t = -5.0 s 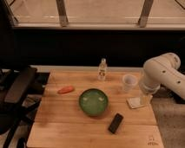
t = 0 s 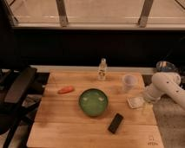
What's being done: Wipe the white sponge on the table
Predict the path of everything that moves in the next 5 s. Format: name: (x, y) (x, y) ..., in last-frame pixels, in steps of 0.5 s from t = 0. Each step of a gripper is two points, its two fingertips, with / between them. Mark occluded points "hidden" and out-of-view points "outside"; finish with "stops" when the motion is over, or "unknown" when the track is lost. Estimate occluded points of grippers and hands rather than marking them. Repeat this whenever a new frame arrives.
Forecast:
white sponge: (136, 103) (135, 102) (134, 100) (133, 99) (132, 98) (131, 97) (130, 96) (129, 95) (128, 93) (127, 92) (126, 91)
translucent plastic cup: (129, 83) (129, 82) (129, 82) (128, 81) (128, 80) (128, 79) (128, 79) (128, 78) (127, 77) stops
robot's right gripper: (142, 114)/(138, 96) (138, 114)/(134, 96) (137, 113)/(134, 96) (139, 113)/(136, 97) (134, 109)/(132, 99) (134, 109)/(132, 99) (134, 105)/(133, 101) (129, 100)/(129, 98) (127, 98)/(126, 97) (123, 95)/(123, 94) (124, 92)/(124, 91)

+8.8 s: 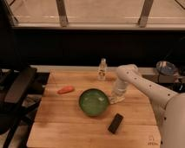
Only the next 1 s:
white sponge: (117, 99) (121, 95) (124, 98)
robot's right gripper: (114, 101)/(113, 100) (118, 96)/(118, 95) (121, 100)/(121, 99)

